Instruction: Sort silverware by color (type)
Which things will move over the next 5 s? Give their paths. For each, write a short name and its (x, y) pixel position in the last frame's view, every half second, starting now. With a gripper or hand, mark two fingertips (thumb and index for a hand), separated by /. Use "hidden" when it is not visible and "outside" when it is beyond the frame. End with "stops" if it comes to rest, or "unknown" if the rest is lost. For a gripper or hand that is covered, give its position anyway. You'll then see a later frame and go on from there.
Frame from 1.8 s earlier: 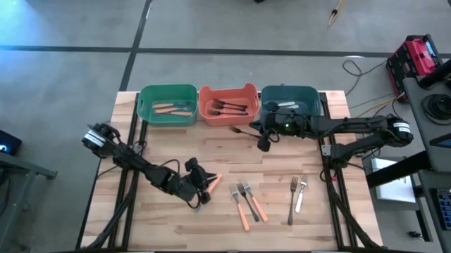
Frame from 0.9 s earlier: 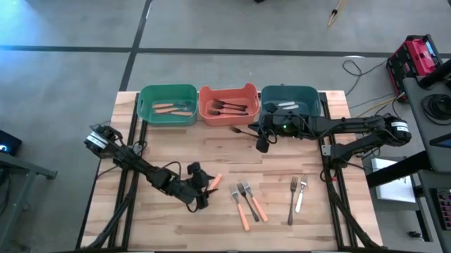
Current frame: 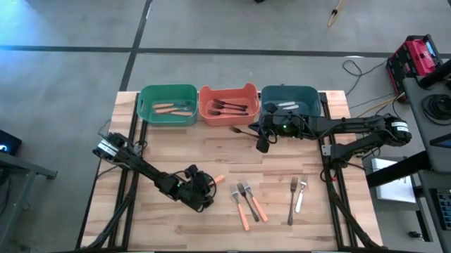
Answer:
orange-handled fork: (206, 188) (199, 176) (195, 133) (180, 100) (171, 100) (170, 104) (170, 106) (170, 108) (169, 110) stops
robot's left gripper: (211, 182)/(213, 185) (209, 169)/(210, 171) (205, 130)/(206, 132) (189, 92)/(190, 94) (178, 98)/(179, 100) (177, 101)/(177, 103) (178, 102)/(179, 104) (178, 106)/(178, 107) (177, 105)/(178, 108) (177, 102)/(178, 105) (178, 99)/(179, 101)
robot's right gripper: (248, 127)/(248, 127) (248, 127)/(248, 127) (246, 121)/(246, 121) (250, 98)/(250, 97) stops

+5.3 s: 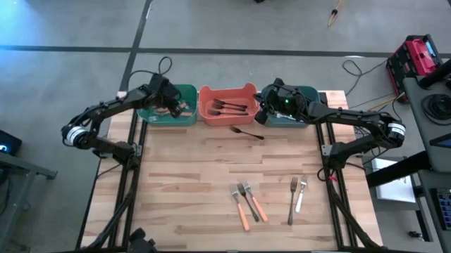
robot's left gripper: (177, 102)/(179, 104) (175, 101)/(177, 103) (189, 104)/(190, 107) (199, 126)/(200, 129) (186, 126)/(187, 130) (187, 124)/(187, 128) (189, 125)/(189, 129) (187, 118)/(188, 122) stops
robot's right gripper: (252, 95)/(252, 95) (252, 95)/(252, 95) (249, 95)/(249, 95) (243, 95)/(243, 95) (237, 110)/(237, 110) (245, 135)/(245, 135) (250, 145)/(250, 145) (246, 132)/(246, 132) (244, 136)/(244, 136) (247, 133)/(247, 133) (248, 134)/(248, 134)

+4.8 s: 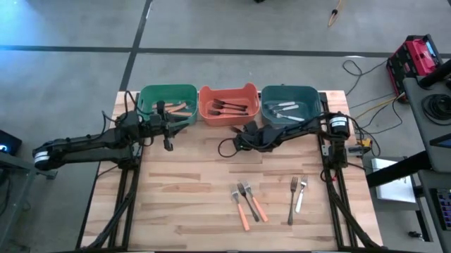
black fork: (247, 134) (242, 140) (242, 143) hidden hidden hidden (242, 148) (238, 133) (232, 110) (227, 86) (223, 78)
robot's left gripper: (188, 119)/(189, 123) (188, 119)/(189, 123) (188, 119)/(189, 123) (188, 119)/(189, 123) (188, 119)/(189, 123) (188, 119)/(189, 123) (188, 119)/(189, 123) (188, 119)/(189, 122) (188, 118)/(189, 122) (183, 100)/(185, 103) (188, 83)/(191, 87)
robot's right gripper: (248, 133)/(248, 133) (244, 140)/(244, 140) (244, 143)/(244, 143) (239, 143)/(239, 141) (241, 142)/(242, 137) (241, 145)/(243, 140) (241, 145)/(241, 145) (232, 149)/(232, 149) (210, 125)/(210, 125) (218, 83)/(218, 83) (219, 73)/(219, 73)

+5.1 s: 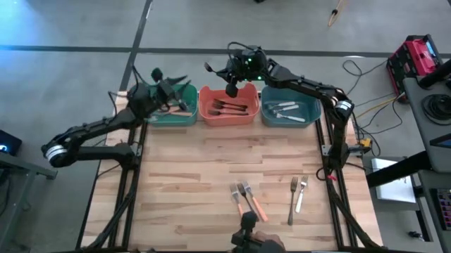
black fork: (222, 77) (220, 91) (222, 96) (224, 101) (226, 106) stops
hand on the right: (252, 242)/(256, 233) (258, 247)/(266, 237) (260, 248)/(269, 237) (263, 248)/(272, 237) (265, 249)/(275, 238) (264, 249)/(274, 238) (264, 249)/(273, 238) (264, 249)/(273, 238) (264, 250)/(273, 239) outside outside
robot's left gripper: (188, 77)/(190, 80) (176, 59)/(179, 62) (171, 55)/(174, 58) (172, 56)/(175, 59) (173, 59)/(176, 61) (174, 62)/(177, 64) (177, 65)/(180, 67) (179, 66)/(182, 69) (179, 66)/(182, 69) (191, 77)/(193, 81) (202, 94)/(203, 98)
robot's right gripper: (217, 74)/(217, 74) (215, 88)/(215, 88) (224, 102)/(224, 102) (227, 104)/(227, 104) (227, 104)/(227, 104) (227, 104)/(227, 104) (227, 104)/(227, 103) (225, 98)/(225, 97) (224, 97)/(224, 97) (230, 100)/(230, 99) (239, 123)/(239, 123)

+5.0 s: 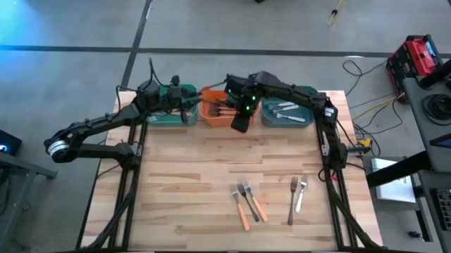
white-handled fork: (301, 194) (301, 194) (301, 194) (301, 194) (301, 194) (301, 194) (301, 194) (303, 194) (309, 194) (313, 188) (309, 179)
robot's left gripper: (202, 94)/(203, 98) (207, 107)/(208, 111) (209, 112)/(209, 116) stops
robot's right gripper: (239, 123)/(239, 123) (249, 148)/(249, 148) (280, 166)/(281, 165) (306, 185)/(307, 184) (304, 189)/(305, 189) (301, 190)/(309, 189) (300, 191)/(308, 190) (303, 190)/(308, 189) (306, 189)/(306, 189) (313, 183)/(313, 183) (309, 178)/(309, 178)

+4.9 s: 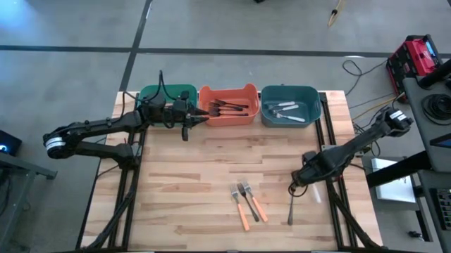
white-handled fork: (314, 184) (293, 160) (272, 136) (264, 117) (275, 104) (286, 91) (290, 101) (289, 107) (291, 111) stops
hand on the right: outside outside outside outside outside outside (335, 251)/(343, 242) (328, 248)/(335, 237) stops
robot's right gripper: (312, 179)/(312, 179) (289, 162)/(289, 162) (267, 132)/(267, 132) (253, 112)/(253, 112) (269, 93)/(269, 93) (283, 91)/(283, 91) (286, 102)/(286, 101) (287, 108)/(287, 108) (288, 113)/(288, 113) stops

